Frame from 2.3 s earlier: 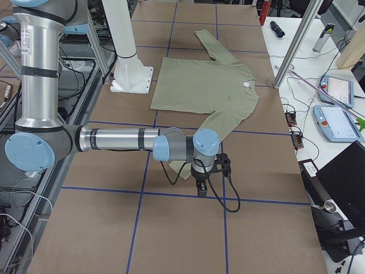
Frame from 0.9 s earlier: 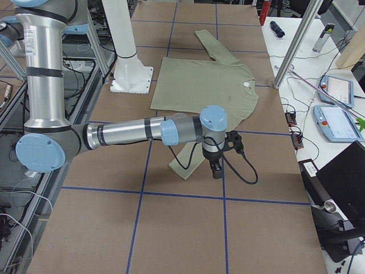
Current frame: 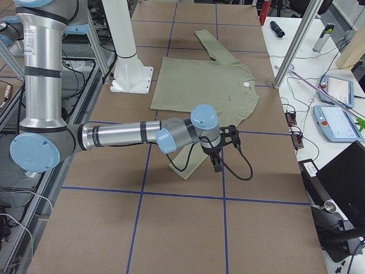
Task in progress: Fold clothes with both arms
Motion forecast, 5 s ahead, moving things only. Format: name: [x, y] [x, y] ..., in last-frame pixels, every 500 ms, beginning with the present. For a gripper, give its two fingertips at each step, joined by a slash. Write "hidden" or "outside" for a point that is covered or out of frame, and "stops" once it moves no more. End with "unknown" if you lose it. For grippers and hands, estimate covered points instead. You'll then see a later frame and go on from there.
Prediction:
robot's right gripper: [214, 150]/[219, 169] [205, 157]/[205, 172] [188, 165]/[186, 177] [188, 168]/[186, 180] [190, 170]/[188, 182] [190, 170]/[188, 181] [189, 170]/[187, 180] [188, 170]/[186, 181] [188, 173]/[187, 177] [192, 161]/[192, 162] [203, 133]/[203, 133]

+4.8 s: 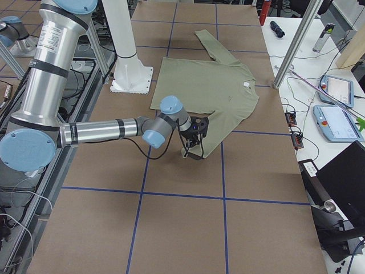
olive green long-sleeved shirt: [207, 91] [208, 89] [207, 88] [206, 86] stops
robot's left gripper: outside outside outside outside outside outside outside/[207, 0] outside/[207, 0] outside outside [215, 7]/[210, 11]
robot's right gripper: [199, 143]/[198, 143] [218, 115]/[218, 115] [234, 83]/[234, 83] [243, 57]/[242, 58] [236, 49]/[235, 49] [226, 48]/[226, 48] [233, 48]/[232, 48] [235, 46]/[234, 48] [236, 38]/[233, 46] [240, 42]/[238, 50] [243, 66]/[246, 78]

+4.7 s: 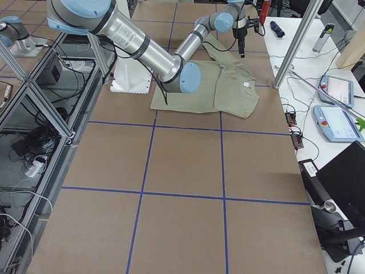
robot's left gripper: outside/[210, 3] [212, 13]/[207, 18] [204, 25]/[198, 30] [200, 29]/[193, 34] [198, 31]/[193, 35] [196, 34]/[195, 35] [199, 34]/[199, 34] [220, 32]/[220, 33] [235, 37]/[235, 38] [242, 53]/[241, 53] [230, 70]/[230, 70]
robot's right gripper: [242, 48]/[242, 57] [240, 82]/[244, 94] [221, 115]/[225, 131] [215, 120]/[219, 136] [215, 121]/[219, 137] [215, 121]/[219, 137] [215, 121]/[219, 137] [214, 122]/[218, 139] stops

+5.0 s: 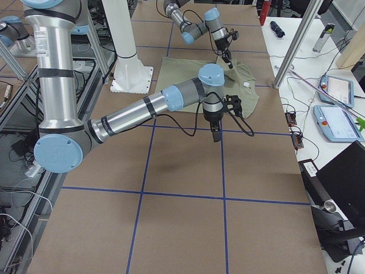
robot's left gripper: [230, 70]/[230, 70] [218, 82]/[218, 82] [216, 85]/[214, 87] [223, 70]/[217, 75] [228, 47]/[221, 52] [229, 30]/[222, 35] [227, 27]/[221, 32] stops
robot's right gripper: [213, 125]/[216, 141] [213, 124]/[216, 141] [214, 124]/[217, 140] [219, 113]/[225, 128] [223, 92]/[229, 104] [224, 81]/[229, 90] [223, 81]/[227, 87] [220, 88]/[222, 91] [217, 93]/[220, 97] [216, 95]/[218, 98] [216, 96]/[218, 99]

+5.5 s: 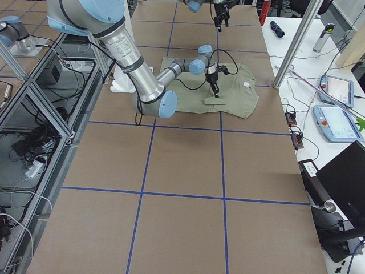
robot's left gripper: [226, 28]/[220, 33] [226, 29]/[220, 33] [226, 29]/[220, 34] [226, 29]/[219, 34] [226, 29]/[219, 34] [226, 30]/[220, 35] [226, 30]/[220, 35] [226, 30]/[220, 34] [225, 29]/[219, 34] [208, 32]/[204, 35] [189, 42]/[188, 45]
robot's right gripper: [217, 97]/[217, 98] [217, 96]/[217, 97] [217, 96]/[217, 97] [217, 96]/[217, 96] [221, 97]/[221, 97] [221, 105]/[221, 105] [220, 109]/[221, 109] [219, 101]/[223, 106] [213, 91]/[217, 99] [197, 83]/[197, 94] [177, 84]/[173, 96]

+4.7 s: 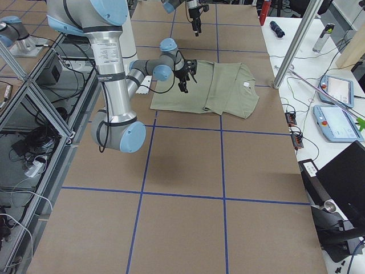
robot's left gripper: [200, 34]/[198, 37] [182, 49]/[182, 51] [168, 55]/[169, 57] [165, 57]/[166, 59] [165, 58]/[165, 60] [164, 59]/[165, 61] [164, 59]/[165, 61] [164, 59]/[165, 61] [164, 61]/[164, 61] [163, 59]/[163, 59] [162, 57]/[162, 58]
robot's right gripper: [189, 81]/[188, 93] [171, 85]/[167, 97] [165, 88]/[160, 99] [164, 88]/[159, 99] [164, 88]/[159, 99] [164, 89]/[159, 100] [164, 89]/[159, 100] [164, 89]/[159, 100] [162, 92]/[158, 103] [158, 98]/[153, 106] [156, 101]/[151, 109]

